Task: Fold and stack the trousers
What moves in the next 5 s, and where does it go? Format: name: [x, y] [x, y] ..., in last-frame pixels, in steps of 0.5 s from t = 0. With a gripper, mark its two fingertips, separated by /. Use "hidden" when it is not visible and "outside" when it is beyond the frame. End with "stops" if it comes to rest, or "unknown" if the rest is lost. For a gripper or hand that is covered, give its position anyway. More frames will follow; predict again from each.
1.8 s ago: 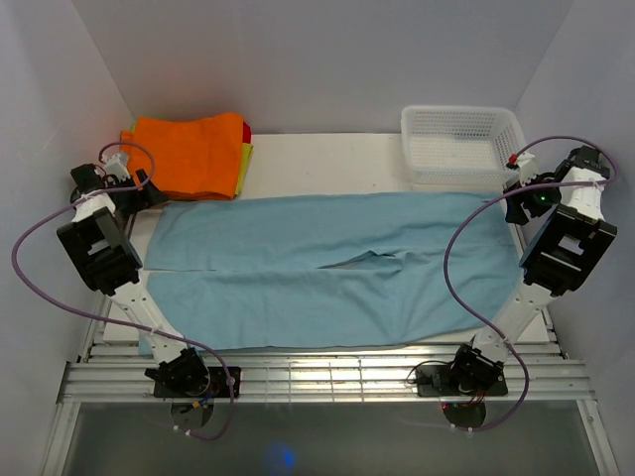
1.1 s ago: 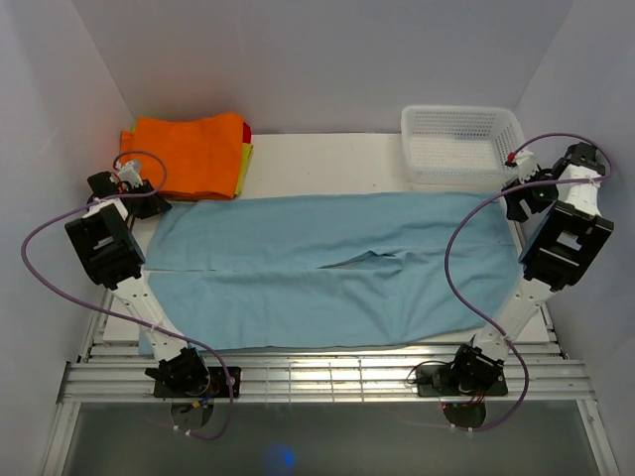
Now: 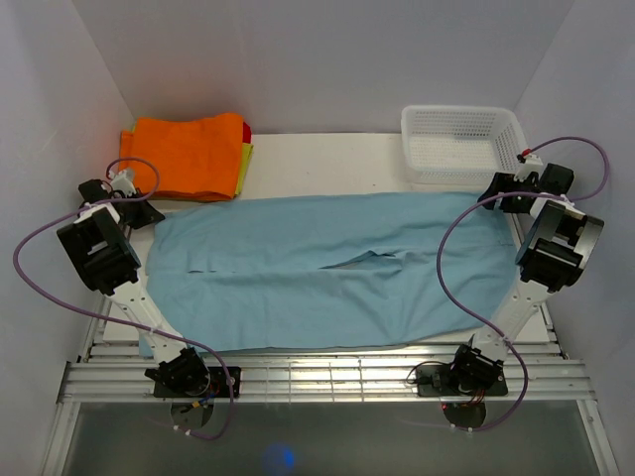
light blue trousers: [332, 271] [332, 271] [333, 270] [334, 263] [336, 251] [339, 236] [348, 248] [344, 272] [345, 281] stops
robot's left gripper: [164, 218]/[164, 218] [163, 218]/[163, 218] [163, 219]/[163, 219] [144, 189]/[144, 189] [122, 176]/[122, 176] [112, 147]/[112, 147] [108, 184]/[108, 184] [128, 267]/[128, 267] [143, 292]/[143, 292] [134, 304]/[157, 322] [172, 284]/[192, 296]
robot's right gripper: [480, 200]/[502, 203] [479, 194]/[497, 196] [482, 192]/[482, 192] [507, 176]/[508, 176] [519, 172]/[519, 172] [528, 150]/[529, 150] [552, 156]/[553, 156] [545, 195]/[545, 195] [542, 220]/[543, 220] [528, 267]/[528, 267] [534, 276]/[535, 276]

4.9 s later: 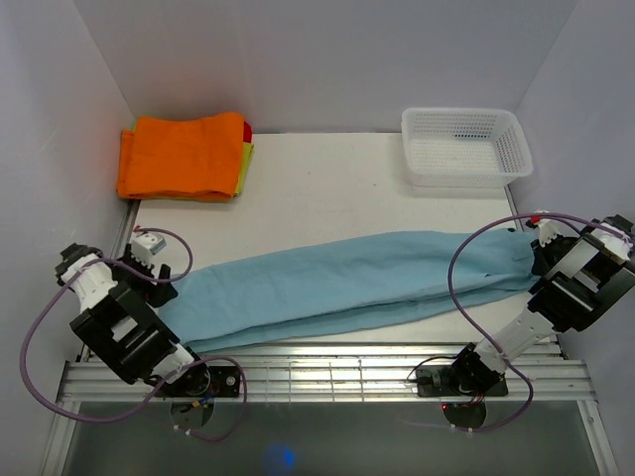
light blue trousers: [346, 284] [342, 284] [321, 262] [321, 262] [319, 262] [316, 263] [315, 267] [316, 268] [321, 267] [335, 263] [336, 260]
robot's left gripper: [154, 278]/[176, 293] [179, 274]/[183, 274] [154, 227]/[171, 229] [250, 208]/[263, 227] [336, 270]/[340, 291] [328, 290]/[330, 299] [321, 300]/[324, 311] [297, 266]/[312, 282] [157, 253]/[179, 241] [142, 275]/[161, 259] [166, 274]/[179, 262]
robot's right gripper: [534, 272]/[535, 272] [530, 283]/[531, 282] [511, 281]/[528, 267] [471, 230]/[484, 222] [412, 222]/[423, 213] [411, 238]/[411, 238] [413, 242]/[421, 233] [477, 238]/[496, 234] [456, 278]/[471, 275] [487, 262]/[505, 255] [485, 255]/[504, 247]

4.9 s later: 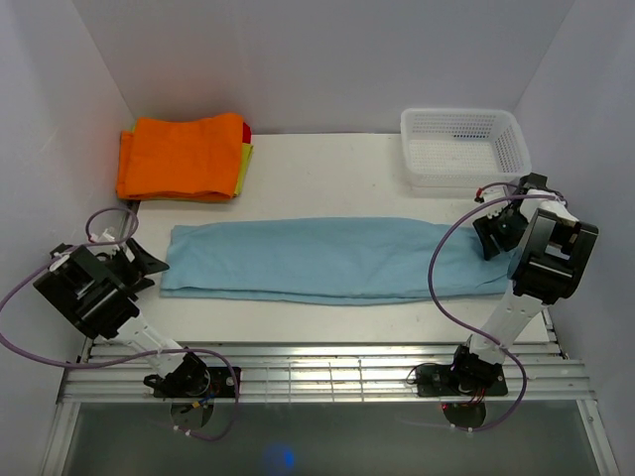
light blue trousers: [339, 261] [326, 257] [314, 253] [332, 253] [347, 254] [351, 255] [355, 255] stops
robot's left gripper: [154, 281]/[168, 266] [183, 263]/[189, 258] [147, 234]/[147, 234] [225, 219]/[225, 219] [293, 250]/[293, 250] [299, 250]/[299, 250] [321, 243]/[321, 243] [323, 249]/[346, 244] [348, 233]/[373, 237] [312, 219]/[337, 224] [219, 230]/[241, 222]
robot's right gripper: [486, 258]/[505, 250] [485, 254]/[503, 245] [461, 258]/[477, 250] [425, 255]/[438, 247] [431, 249]/[446, 242] [462, 259]/[478, 254] [452, 271]/[467, 267] [451, 270]/[467, 266] [447, 268]/[462, 263] [439, 246]/[450, 243] [354, 212]/[362, 206]

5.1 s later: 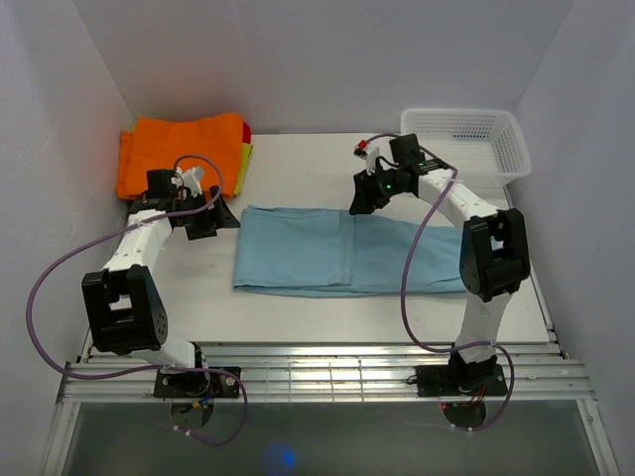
light blue trousers: [358, 254] [358, 254] [358, 252] [361, 252] [362, 253] [361, 254] [356, 254] [353, 255] [350, 255] [324, 252] [325, 248]
robot's left gripper: [218, 233]/[240, 224] [217, 241]/[239, 232] [217, 248]/[238, 239] [227, 255]/[246, 245] [230, 246]/[249, 237] [245, 256]/[261, 248] [232, 252]/[232, 252] [227, 254]/[237, 245] [241, 255]/[241, 255] [208, 244]/[208, 244] [240, 219]/[240, 219]
robot's right gripper: [351, 212]/[358, 206] [330, 220]/[336, 216] [342, 207]/[343, 207] [356, 225]/[356, 225] [347, 221]/[358, 215] [388, 240]/[402, 233] [405, 260]/[418, 254] [410, 250]/[424, 243] [455, 248]/[467, 244] [447, 243]/[459, 240] [436, 248]/[459, 247]

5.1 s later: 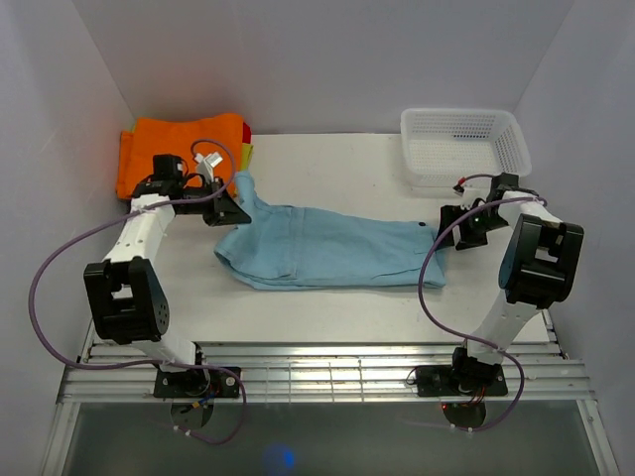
light blue trousers: [328, 247] [344, 248] [353, 251] [360, 252] [366, 252] stops
robot's left gripper: [250, 219]/[250, 219] [306, 220]/[306, 220] [371, 242]/[371, 242] [394, 243]/[394, 243] [412, 248]/[412, 248] [417, 245]/[417, 245] [417, 242]/[417, 242] [395, 239]/[413, 224] [339, 208]/[362, 200] [313, 273]/[327, 269] [296, 259]/[309, 252]
robot's right gripper: [434, 248]/[455, 248] [430, 251]/[430, 251] [420, 255]/[420, 255] [413, 257]/[413, 257] [409, 255]/[409, 255] [408, 255]/[408, 255] [407, 255]/[407, 255] [421, 242]/[427, 243] [438, 219]/[445, 219] [398, 267]/[403, 267] [410, 277]/[415, 278]

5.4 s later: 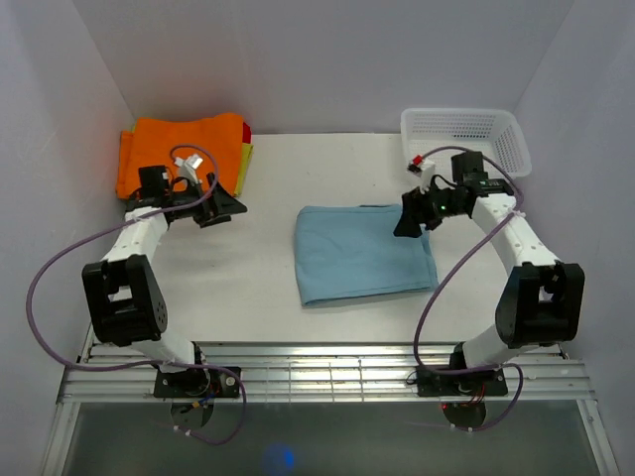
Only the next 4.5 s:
light blue trousers: [365, 255] [365, 255] [365, 255] [365, 249] [365, 244] stops
robot's left gripper: [232, 218]/[247, 209] [204, 237]/[220, 224] [215, 258]/[229, 242] [270, 275]/[283, 258] [296, 260]/[305, 237] [295, 243]/[302, 220] [310, 247]/[317, 225] [315, 239]/[319, 226] [316, 237]/[318, 229] [316, 249]/[322, 237]
robot's right gripper: [393, 233]/[407, 224] [306, 291]/[310, 266] [307, 297]/[308, 290] [302, 266]/[303, 265] [303, 244]/[303, 244] [300, 242]/[301, 242] [300, 243]/[300, 242] [300, 237]/[301, 237] [292, 253]/[303, 236] [348, 223]/[362, 209]

